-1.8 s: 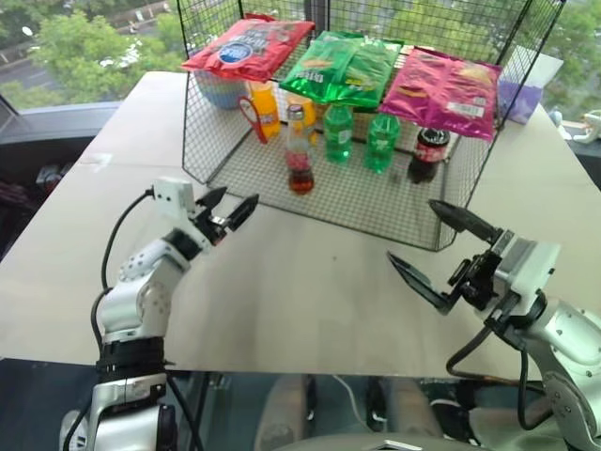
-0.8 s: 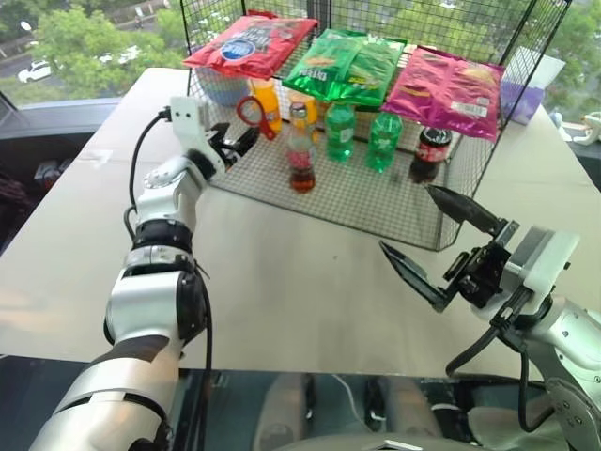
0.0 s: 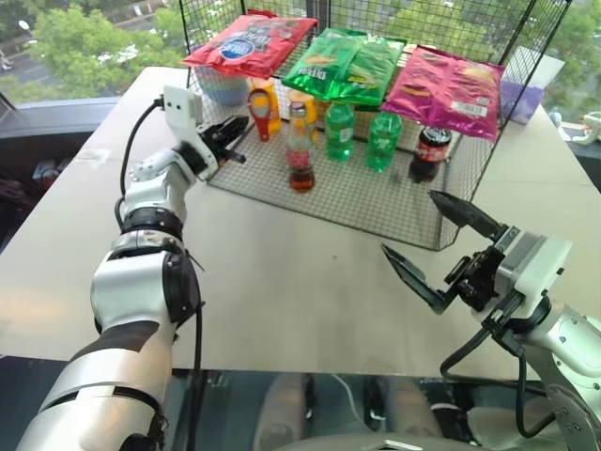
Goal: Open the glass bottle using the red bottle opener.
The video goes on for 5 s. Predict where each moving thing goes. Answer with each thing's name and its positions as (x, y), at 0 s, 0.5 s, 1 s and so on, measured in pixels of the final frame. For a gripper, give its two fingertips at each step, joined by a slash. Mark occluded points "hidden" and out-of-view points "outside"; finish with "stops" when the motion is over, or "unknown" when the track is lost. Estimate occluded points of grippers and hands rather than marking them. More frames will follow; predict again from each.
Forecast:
red bottle opener: (261, 113) (250, 115) (247, 117) (249, 117) (252, 116) (255, 115) (256, 115) (254, 115) (255, 116) (257, 116) (260, 111)
left gripper: (239, 116)/(249, 117) (238, 120)/(247, 122) (233, 115)/(255, 125) (237, 112)/(258, 121) (244, 109)/(260, 116) (243, 106)/(259, 112) (229, 104)/(257, 113) (236, 110)/(263, 121) (237, 115)/(265, 125) (235, 110)/(265, 116) (251, 104)/(261, 110)
right gripper: (381, 243)/(428, 191) (381, 248)/(427, 197) (382, 249)/(429, 199) (382, 248)/(431, 199) (383, 248)/(432, 200) (383, 247)/(433, 199) (379, 244)/(430, 198) (376, 246)/(428, 202) (378, 250)/(430, 206) (379, 249)/(430, 204) (382, 244)/(437, 202)

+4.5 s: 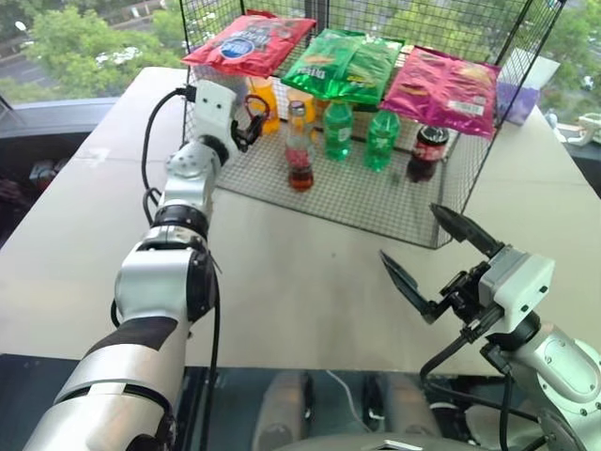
red bottle opener: (257, 116) (260, 111) (256, 108) (260, 114) (263, 119) (270, 140) (283, 169) (319, 189) (329, 192) (338, 195) (335, 202)
left gripper: (235, 110)/(265, 116) (251, 104)/(261, 110) (250, 104)/(256, 107) (254, 110)/(260, 113) (257, 116)/(263, 119) (263, 137)/(269, 140) (273, 165)/(279, 169) (310, 184)/(315, 188) (319, 188)/(324, 191) (328, 191)/(333, 195) (326, 195)/(332, 199)
right gripper: (379, 249)/(430, 204) (382, 244)/(437, 202) (381, 246)/(436, 204) (380, 246)/(434, 203) (379, 245)/(432, 202) (369, 239)/(417, 200) (354, 228)/(392, 197) (337, 218)/(368, 198) (330, 219)/(360, 202) (322, 220)/(352, 206) (316, 229)/(347, 211)

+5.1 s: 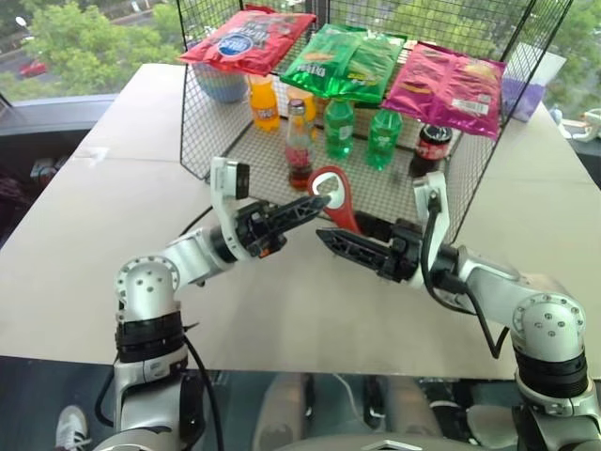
red bottle opener: (335, 202) (335, 206) (353, 202) (375, 190) (389, 185) (392, 190) (392, 199) (391, 208) (394, 205) (385, 199) (375, 195)
glass cola bottle: (299, 148) (299, 148) (299, 148) (299, 148) (299, 148) (305, 159) (322, 189) (339, 219) (343, 226) stops
red metal bottle cap: (296, 102) (296, 102) (297, 102) (295, 102) (294, 102) (301, 113) (322, 147) (344, 180) (348, 188) stops
left gripper: (326, 195)/(332, 199) (326, 200)/(332, 204) (300, 182)/(309, 190) (281, 161)/(304, 178) (281, 144)/(312, 162) (293, 149)/(320, 165) (313, 171)/(334, 197) (334, 194)/(349, 229) (340, 201)/(357, 239) (340, 205)/(356, 235) (341, 207)/(357, 236)
right gripper: (316, 231)/(347, 212) (321, 226)/(332, 221) (339, 220)/(349, 215) (359, 207)/(368, 203) (371, 201)/(381, 198) (375, 207)/(386, 203) (376, 214)/(387, 209) (376, 221)/(388, 216) (381, 217)/(393, 212) (380, 212)/(391, 203) (377, 201)/(384, 191)

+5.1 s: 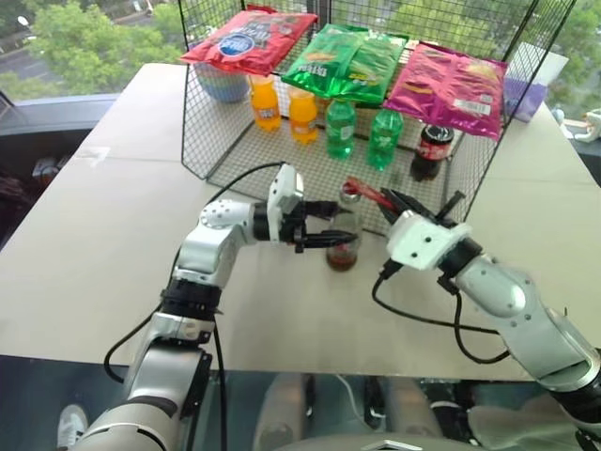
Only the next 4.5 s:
red bottle opener: (373, 195) (366, 193) (369, 191) (371, 188) (364, 191) (378, 194) (392, 250) (400, 271) stops
glass cola bottle: (345, 229) (344, 230) (336, 231) (342, 231) (337, 232) (334, 232) (327, 231) (325, 232) (328, 234) (332, 234)
red metal bottle cap: (350, 188) (348, 191) (352, 186) (357, 187) (340, 227) (308, 374) hidden hidden hidden hidden
left gripper: (342, 208)/(358, 237) (341, 207)/(356, 234) (343, 206)/(354, 230) (349, 207)/(361, 232) (340, 210)/(354, 237) (333, 211)/(347, 238) (321, 212)/(340, 237) (317, 214)/(337, 238) (319, 213)/(340, 246) (324, 211)/(338, 251)
right gripper: (377, 199)/(382, 189) (373, 195)/(377, 183) (375, 194)/(379, 182) (378, 186)/(381, 175) (372, 188)/(375, 178) (379, 199)/(384, 188) (386, 261)/(395, 255) (385, 280)/(421, 262) (388, 273)/(428, 248) (389, 266)/(427, 239)

